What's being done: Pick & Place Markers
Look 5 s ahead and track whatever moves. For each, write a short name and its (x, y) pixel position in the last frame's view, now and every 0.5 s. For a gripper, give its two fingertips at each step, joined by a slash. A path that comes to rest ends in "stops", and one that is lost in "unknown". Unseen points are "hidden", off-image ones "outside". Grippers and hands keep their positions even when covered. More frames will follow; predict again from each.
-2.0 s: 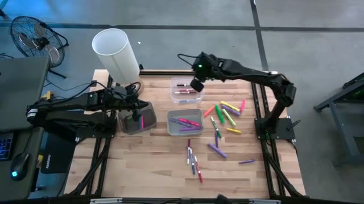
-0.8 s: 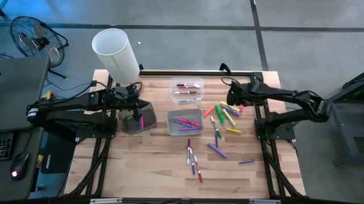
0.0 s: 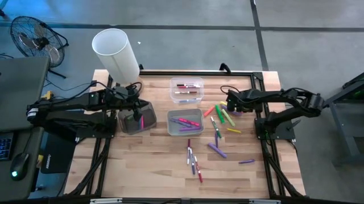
pink highlighter: hidden hidden hidden hidden (177, 87) (177, 87) (151, 86) hidden (148, 122) stops
robot's left gripper: (149, 103)/(149, 103) (153, 102)/(154, 104) (169, 86)/(171, 94) (183, 83)/(184, 92) (185, 86)/(185, 90) (185, 88)/(185, 90) (151, 91)/(152, 92) (137, 114)/(138, 116) (141, 115)/(143, 118) (161, 139)/(161, 139) (183, 156)/(183, 156)
robot's right gripper: (242, 109)/(245, 109) (239, 106)/(240, 105) (214, 88)/(215, 87) (184, 92)/(184, 90) (181, 91)/(181, 90) (181, 91)/(182, 89) (196, 104)/(199, 100) (200, 111)/(203, 107) (208, 114)/(212, 110) (227, 126)/(229, 123) (236, 145)/(236, 144)

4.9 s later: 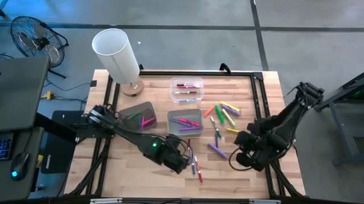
white pen with maroon cap: (188, 152) (188, 152) (188, 152) (184, 157) (176, 170) (180, 178) (186, 182) (191, 186) (189, 186) stops
white pen with blue cap: (192, 161) (192, 161) (192, 160) (192, 159) (193, 159) (196, 160) (201, 160) stops
white pen with red cap: (198, 169) (198, 169) (200, 170) (201, 170) (200, 169) (200, 169) (202, 169) (205, 170) (209, 170) (211, 171) (215, 171)
robot's left gripper: (178, 154)/(178, 154) (186, 159)/(190, 161) (185, 155)/(190, 157) (178, 156)/(179, 156) (168, 168)/(169, 168) (180, 120)/(180, 120) (179, 127)/(179, 127) (186, 165)/(186, 165) (202, 181)/(202, 181) (188, 179)/(188, 179) (189, 178)/(189, 179)
robot's right gripper: (235, 143)/(235, 142) (236, 148)/(236, 147) (238, 151)/(238, 151) (238, 150)/(238, 150) (236, 147)/(236, 147) (231, 140)/(231, 140) (230, 140)/(230, 140) (229, 145)/(229, 145) (230, 148)/(230, 148) stops

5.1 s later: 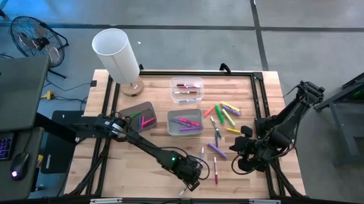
white pen with maroon cap: (188, 185) (189, 186) (188, 186) (187, 185) (186, 185) (183, 182) (175, 175) (160, 165) (146, 159) hidden hidden
white pen with red cap: (216, 171) (217, 171) (221, 170) (223, 170) (226, 170) stops
robot's left gripper: (188, 177)/(190, 179) (198, 178)/(201, 184) (202, 190)/(204, 194) (194, 186)/(196, 190) (192, 185)/(194, 189) (188, 184)/(191, 188) (183, 179)/(185, 183) (179, 164)/(182, 168) (151, 162)/(155, 165) (137, 162)/(142, 163) (129, 157)/(134, 158)

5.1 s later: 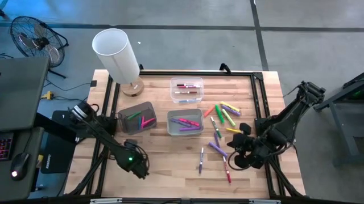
robot's left gripper: (127, 156)/(131, 157) (111, 162)/(116, 163) (113, 163)/(118, 164) (112, 157)/(117, 158) (116, 158)/(120, 159) (138, 175)/(138, 175) (156, 160)/(156, 160) (173, 138)/(173, 138) (160, 140)/(160, 140) (156, 144)/(156, 144) (146, 158)/(146, 158)
robot's right gripper: (228, 145)/(228, 145) (227, 144)/(227, 144) (228, 143)/(228, 143) (227, 143)/(227, 143) (227, 142)/(227, 142) (225, 140)/(225, 140) (226, 143)/(226, 143) (230, 144)/(230, 144) (230, 148)/(230, 148) (219, 159)/(219, 159) (213, 177)/(213, 177)

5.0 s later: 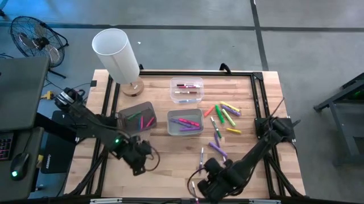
robot's left gripper: (146, 158)/(146, 158) (136, 163)/(136, 163) (132, 162)/(132, 162) (132, 162)/(132, 162) (132, 161)/(132, 161) (133, 162)/(133, 162) (135, 162)/(135, 162) (137, 164)/(137, 164) stops
robot's right gripper: (213, 177)/(213, 177) (201, 190)/(201, 190) (200, 191)/(200, 191) (198, 191)/(198, 191) (197, 194)/(197, 194) (200, 190)/(200, 190) (202, 192)/(206, 190) outside outside outside/(199, 203) (198, 202)/(201, 198)

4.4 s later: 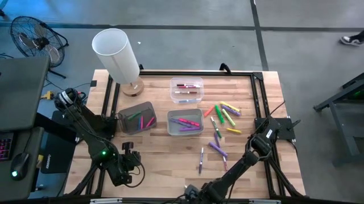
white pen with maroon cap: (193, 196) (193, 196) (193, 196) (193, 196) (194, 194) (197, 187) (201, 180) (199, 152) (191, 111) (185, 80) (185, 84)
white pen with blue cap: (201, 160) (201, 160) (201, 160) (201, 160) (201, 160) (201, 160) (202, 160) (205, 160) (210, 160) (214, 160) (215, 160)
robot's left gripper: (138, 165)/(138, 165) (138, 165)/(138, 165) (138, 165)/(138, 165) (138, 165)/(138, 165) (138, 165)/(138, 165) (138, 165)/(138, 165) (131, 158)/(131, 158) (129, 139)/(129, 139) (135, 125)/(135, 125) (143, 115)/(143, 115) (145, 110)/(145, 110)
robot's right gripper: outside (198, 201)/(202, 196) (196, 203)/(200, 199) outside/(200, 200) (202, 199)/(205, 194) (208, 185)/(212, 181) (208, 186)/(209, 185) (202, 167)/(202, 166) (192, 113)/(192, 112) (191, 84)/(191, 83) (193, 85)/(193, 82)

